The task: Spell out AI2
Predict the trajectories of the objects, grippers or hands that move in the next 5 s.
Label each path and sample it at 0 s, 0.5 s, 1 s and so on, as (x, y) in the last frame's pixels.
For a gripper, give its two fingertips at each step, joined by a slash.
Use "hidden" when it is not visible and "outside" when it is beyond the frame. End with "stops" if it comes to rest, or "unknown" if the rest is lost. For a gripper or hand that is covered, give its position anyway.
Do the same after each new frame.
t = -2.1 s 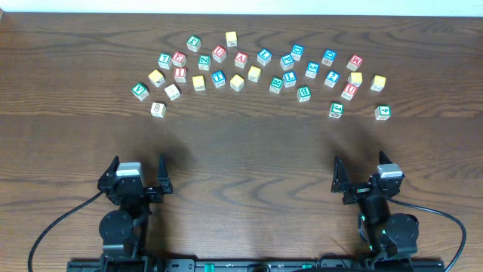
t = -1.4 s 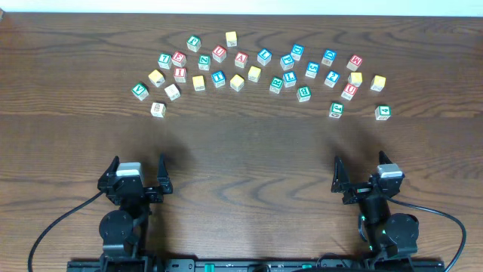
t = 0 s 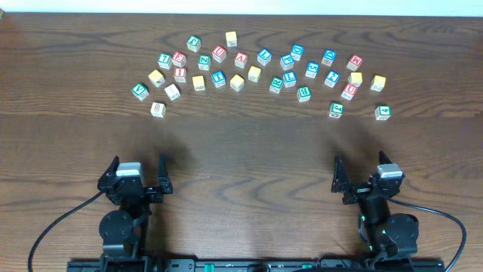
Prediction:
robot's left gripper: (120, 157)/(161, 155) (120, 157)/(161, 155) (120, 157)/(161, 155) (120, 157)/(161, 155) (120, 157)/(161, 155) (120, 157)/(161, 155) (118, 156)/(160, 154) (110, 144)/(154, 142) (101, 124)/(148, 123) (99, 85)/(148, 87) (106, 60)/(153, 62)
robot's right gripper: (338, 157)/(377, 152) (338, 157)/(377, 152) (338, 157)/(377, 152) (338, 157)/(377, 152) (341, 155)/(381, 153) (343, 154)/(383, 152) (346, 150)/(387, 147) (349, 148)/(392, 145) (357, 133)/(404, 129) (350, 89)/(397, 84) (331, 64)/(374, 58)

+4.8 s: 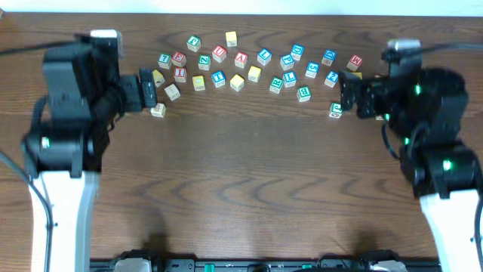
robot's left gripper: (102, 70)/(150, 72) (115, 56)/(158, 57) (125, 60)/(166, 61) (126, 59)/(167, 60) (126, 57)/(167, 55) (157, 49)/(194, 45) (196, 29)/(228, 30) (223, 39)/(249, 45) (231, 52)/(251, 58) (234, 52)/(249, 56) (235, 50)/(249, 54)
robot's right gripper: (339, 72)/(384, 65) (324, 62)/(364, 56) (319, 65)/(358, 59) (316, 68)/(353, 63) stops

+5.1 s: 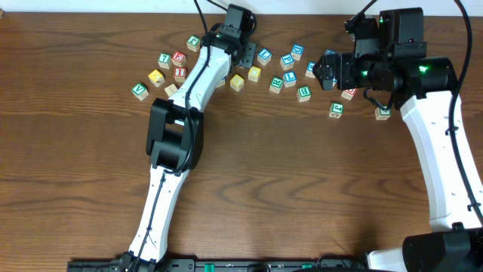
red letter A block: hidden hidden hidden hidden hidden (215, 105) hidden hidden hidden hidden (233, 117)
robot's left gripper: (235, 50)/(249, 54) (236, 56)/(247, 59) (238, 56)/(245, 58) (230, 32)/(240, 34) (208, 71)/(219, 71) (217, 106)/(227, 107) (232, 117)/(241, 117) (230, 115)/(239, 115) (227, 115)/(242, 115) (223, 103)/(242, 104) (172, 44)/(194, 41)

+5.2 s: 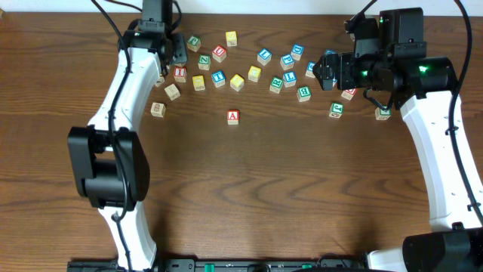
robot's left gripper: (159, 53)/(179, 51) (170, 64)/(188, 65) (176, 75)/(189, 76) (178, 74)/(187, 75) (175, 63)/(183, 63) (176, 69)/(185, 69) (198, 98)/(208, 98) (208, 108)/(216, 108) (211, 114)/(219, 115) (215, 113)/(223, 115) (214, 115)/(225, 118)

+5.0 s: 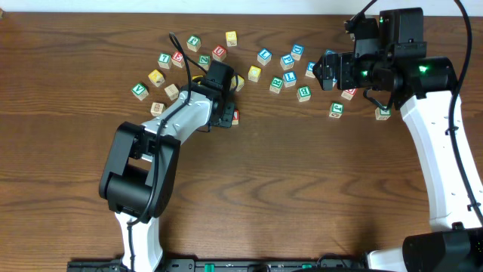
robot's left gripper: (214, 115)/(225, 118) (212, 118)/(224, 121) (205, 98)/(218, 100) (168, 92)/(183, 92) (172, 95)/(186, 95) (209, 97)/(222, 98) (224, 109)/(237, 109) (226, 108)/(238, 108) (227, 110)/(239, 111) (223, 115)/(238, 117) (228, 117)/(239, 118)
robot's right gripper: (315, 70)/(351, 65) (315, 70)/(351, 65) (315, 70)/(351, 65) (315, 70)/(351, 65) (303, 64)/(338, 59) (304, 70)/(339, 72) (311, 73)/(348, 76) (312, 74)/(349, 77) stops

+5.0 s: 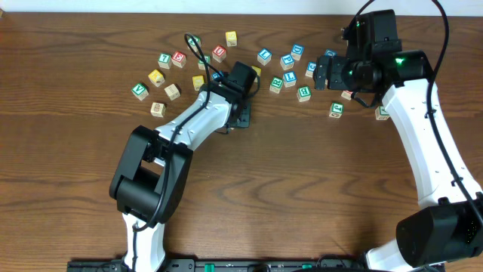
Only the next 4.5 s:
robot's left gripper: (228, 117)/(239, 118) (228, 120)/(239, 122) (225, 123)/(241, 124) (227, 120)/(241, 126) (229, 119)/(240, 124) (227, 121)/(240, 128) (229, 124)/(237, 128) (219, 97)/(228, 98) (180, 97)/(190, 97) (188, 111)/(197, 111)

